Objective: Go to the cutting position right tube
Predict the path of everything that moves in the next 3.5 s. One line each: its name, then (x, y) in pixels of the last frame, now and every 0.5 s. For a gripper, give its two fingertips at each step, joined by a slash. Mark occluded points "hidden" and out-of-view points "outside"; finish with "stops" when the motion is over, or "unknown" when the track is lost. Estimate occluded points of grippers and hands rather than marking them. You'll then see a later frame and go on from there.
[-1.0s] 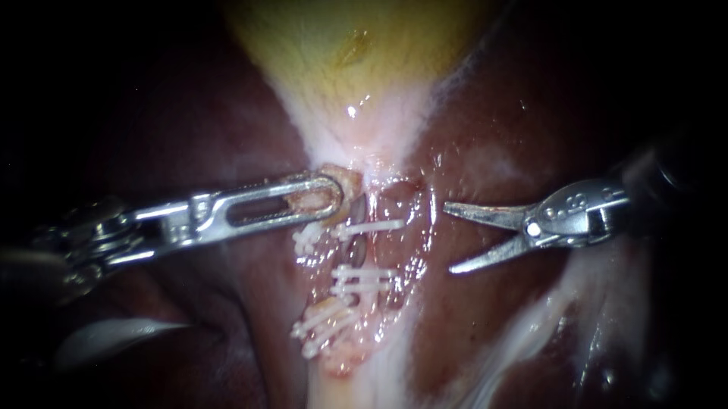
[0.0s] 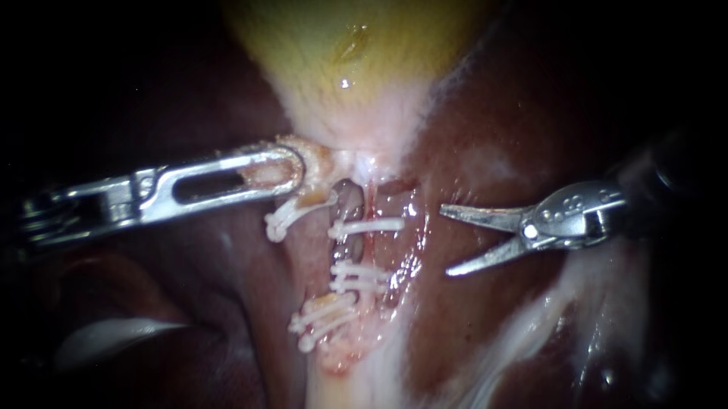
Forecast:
thin pink tube with clips: (370, 243) (369, 243) (367, 242) (366, 242) (365, 242) (366, 242) (358, 243) (345, 242)
right gripper: (440, 209)/(446, 273) (419, 220)/(416, 273) (397, 231)/(386, 273) (371, 234)/(359, 269) (349, 240)/(337, 271) (337, 242)/(331, 272) (318, 242)/(324, 279) (292, 239)/(306, 279)

